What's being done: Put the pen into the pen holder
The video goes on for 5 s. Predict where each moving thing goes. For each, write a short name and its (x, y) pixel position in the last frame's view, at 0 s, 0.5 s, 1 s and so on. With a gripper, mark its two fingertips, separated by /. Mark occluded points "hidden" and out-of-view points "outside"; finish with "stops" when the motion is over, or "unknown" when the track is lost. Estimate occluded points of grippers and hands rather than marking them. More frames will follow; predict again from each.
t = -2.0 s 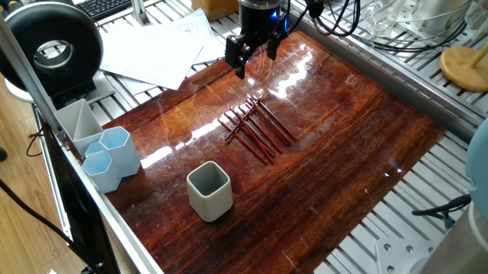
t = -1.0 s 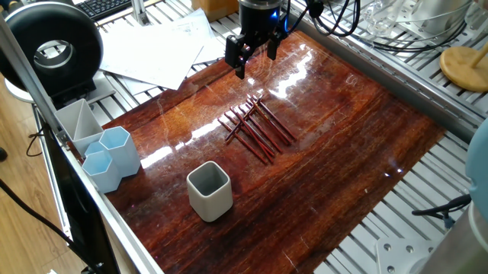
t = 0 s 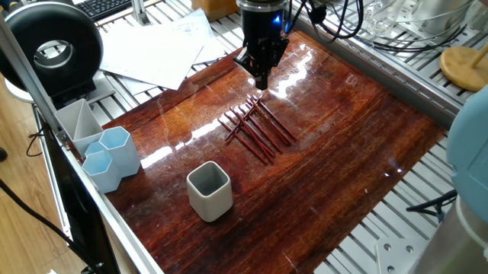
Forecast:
gripper: (261, 88)/(261, 88) (263, 90)/(263, 90) (262, 93)/(263, 93) (261, 94)/(261, 94) (255, 92)/(262, 88) (251, 88)/(262, 80) (242, 96)/(253, 89) (234, 105)/(245, 98) (235, 111)/(246, 105) (240, 118)/(251, 112) (243, 123)/(254, 118)

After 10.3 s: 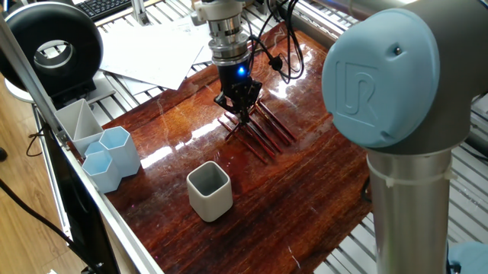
dark red pencil: (252, 134) (250, 133) (246, 132) (244, 129) (242, 126) (238, 126) (232, 128) (230, 125) (215, 120) (190, 115) (172, 113)
gripper: (243, 123)/(244, 123) (242, 121)/(243, 121) (238, 120)/(238, 120) (234, 121)/(234, 121) (230, 117)/(230, 116) (232, 110)/(232, 110) (220, 115)/(220, 115) (220, 110)/(220, 110) (214, 106)/(214, 106) (175, 98)/(175, 98) (157, 95)/(157, 94)

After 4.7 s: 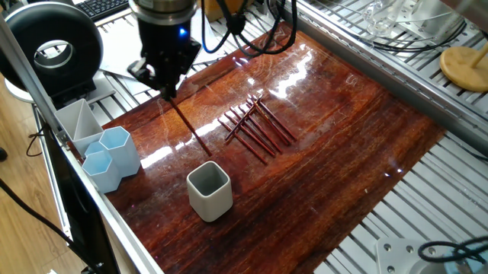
dark red pencil: (179, 113) (168, 113) (165, 113) (167, 114) (176, 122) (185, 131) (185, 130) (185, 129) (185, 132) (187, 140) (188, 147)
gripper: (166, 96)/(166, 96) (157, 95)/(157, 95) (150, 94)/(150, 93) (151, 91)/(152, 91) (162, 105)/(163, 104) (172, 115)/(173, 115) (176, 114)/(176, 114) (174, 115)/(175, 114) (175, 118)/(175, 118) (176, 126)/(176, 125) (180, 132)/(180, 132)

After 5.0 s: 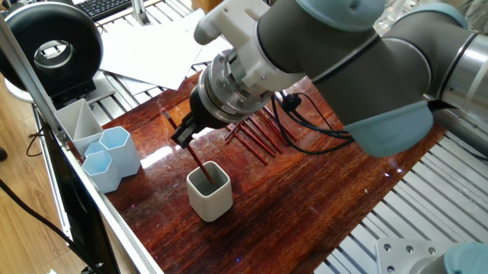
dark red pencil: (188, 147) (191, 148) (193, 148) (194, 149) (194, 159) (193, 168) (192, 177) stops
gripper: (181, 134)/(181, 133) (184, 135)/(184, 135) (186, 135)/(187, 135) (188, 136)/(188, 135) (185, 145)/(197, 132) (186, 147)/(199, 132) (211, 143)/(222, 129) (226, 121)/(235, 108) (233, 131)/(246, 118) (243, 138)/(258, 125) (245, 141)/(261, 128)

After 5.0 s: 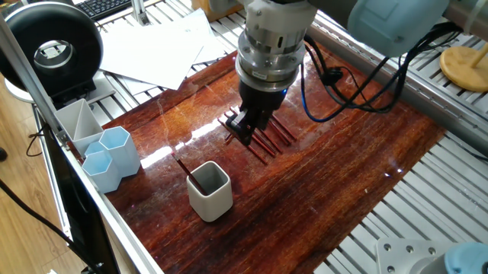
gripper: (243, 141)/(259, 127) (248, 139)/(264, 129) (249, 112)/(265, 102) (256, 90)/(270, 81) (256, 84)/(270, 76) (253, 69)/(266, 62) (253, 63)/(266, 57) (250, 67)/(264, 62) (246, 80)/(257, 75) (254, 88)/(256, 87) (256, 98)/(263, 95)

